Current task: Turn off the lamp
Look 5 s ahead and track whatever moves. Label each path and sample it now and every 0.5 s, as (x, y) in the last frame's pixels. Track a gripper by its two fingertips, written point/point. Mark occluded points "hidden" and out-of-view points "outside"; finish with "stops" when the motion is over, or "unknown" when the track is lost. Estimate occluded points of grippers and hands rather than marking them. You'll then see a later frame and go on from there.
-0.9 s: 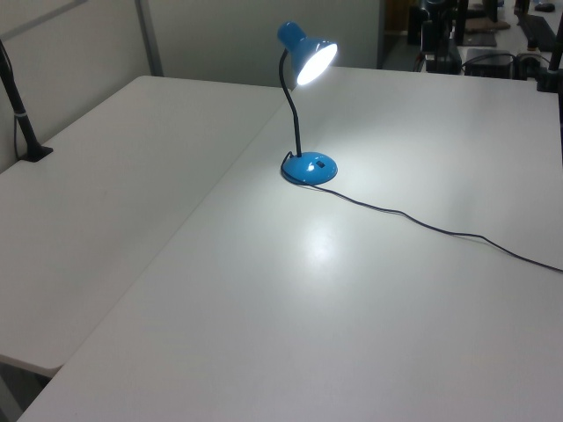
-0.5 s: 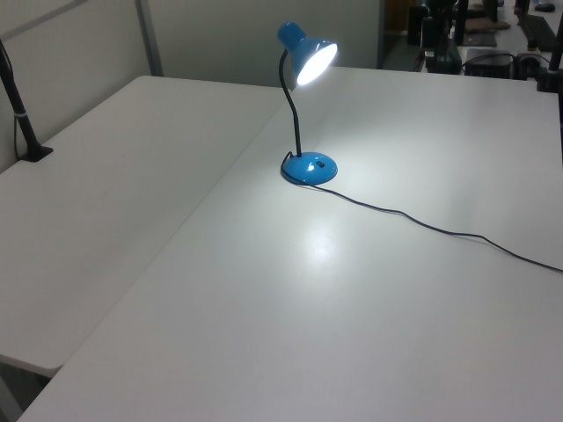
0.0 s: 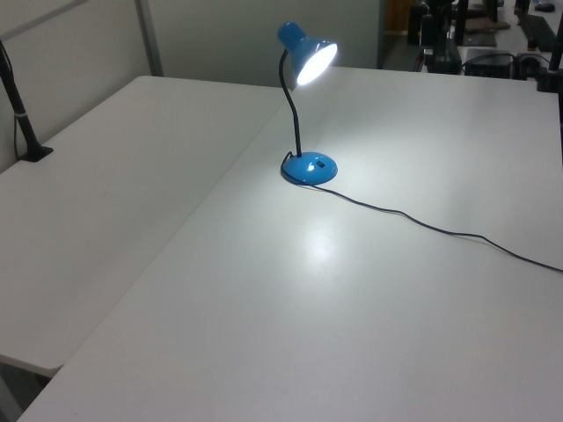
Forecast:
gripper: (440, 50)/(429, 64) (417, 53)/(404, 67) (394, 74)/(384, 88) (374, 96)/(374, 96) (355, 117)/(355, 117) (342, 137)/(342, 137) (332, 148)/(331, 148) (330, 151)/(330, 151) (333, 155)/(333, 155) (337, 150)/(337, 150) (332, 159)/(332, 159)

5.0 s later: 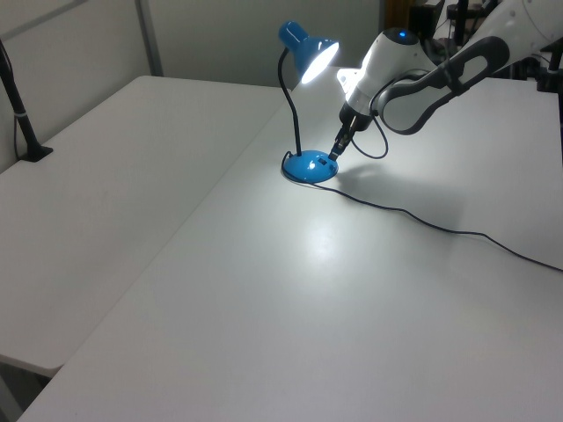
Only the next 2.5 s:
gripper: (333, 158)/(332, 159) (327, 160)/(327, 161) (325, 165)/(325, 165) (325, 164)/(324, 164) (356, 134)/(355, 135) (411, 97)/(400, 107)

